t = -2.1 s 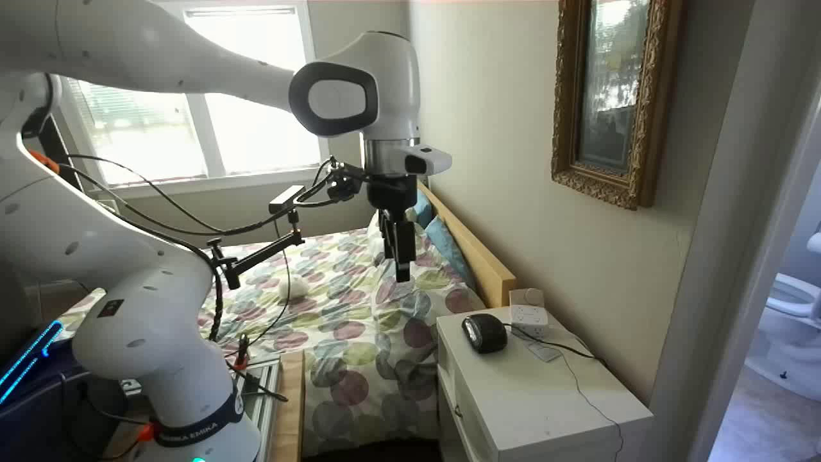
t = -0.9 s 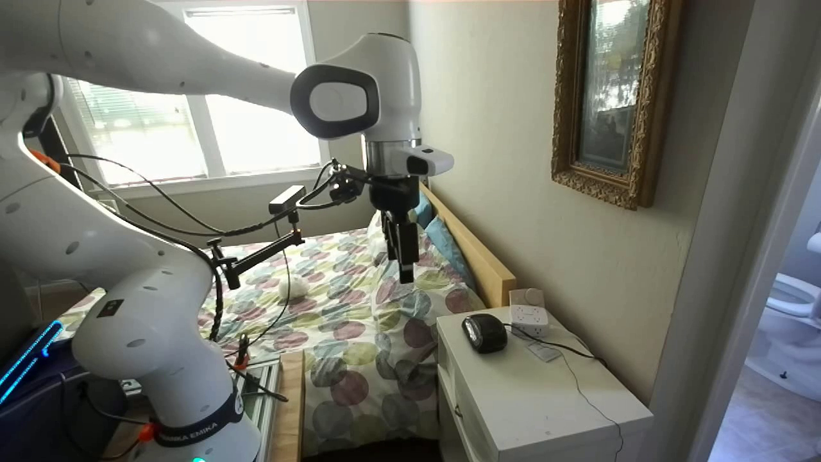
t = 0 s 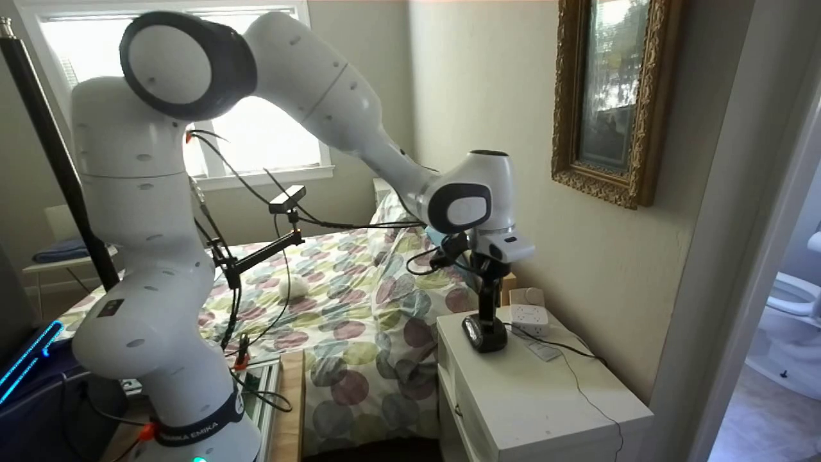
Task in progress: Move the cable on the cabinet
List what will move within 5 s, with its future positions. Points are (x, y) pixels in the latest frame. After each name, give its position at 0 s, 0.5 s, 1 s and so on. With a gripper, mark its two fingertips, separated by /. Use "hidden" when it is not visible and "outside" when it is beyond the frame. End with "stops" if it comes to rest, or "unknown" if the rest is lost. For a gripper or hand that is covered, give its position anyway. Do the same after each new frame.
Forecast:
gripper: (490, 332)/(496, 309) (525, 328)/(539, 310) (535, 336)/(555, 321) (537, 337)/(557, 322) (532, 350)/(554, 337) (543, 363)/(564, 349) (549, 369)/(570, 354) (553, 371)/(570, 359) (556, 368)/(566, 361) (564, 362)/(566, 360) (567, 351)/(567, 351)

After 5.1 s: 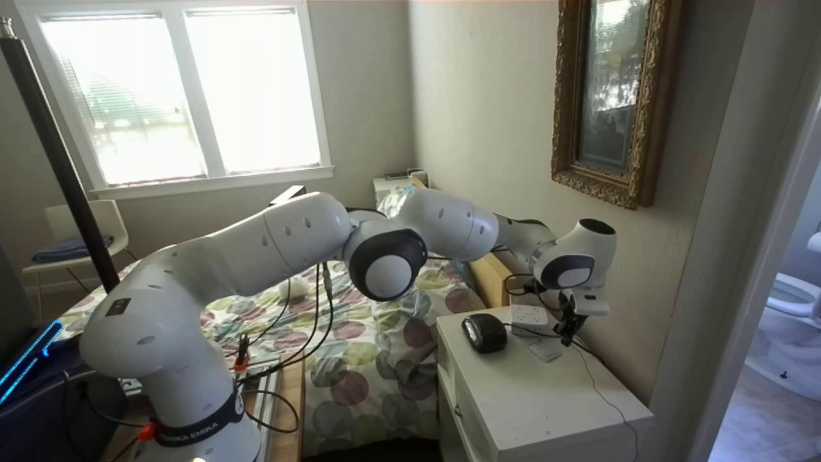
thin black cable: (607, 403) (601, 393) (596, 384) (581, 370) (555, 354) (532, 340) (529, 340) (526, 369) (524, 389) stops
gripper: (566, 346)/(567, 346) (565, 325)/(565, 325) (544, 315)/(544, 314) (516, 302)/(516, 302) (494, 295)/(494, 295) (479, 289)/(478, 288) (473, 297)/(471, 292) (491, 293)/(481, 277) (510, 280)/(500, 260) (513, 278)/(512, 262) (498, 285)/(505, 276)

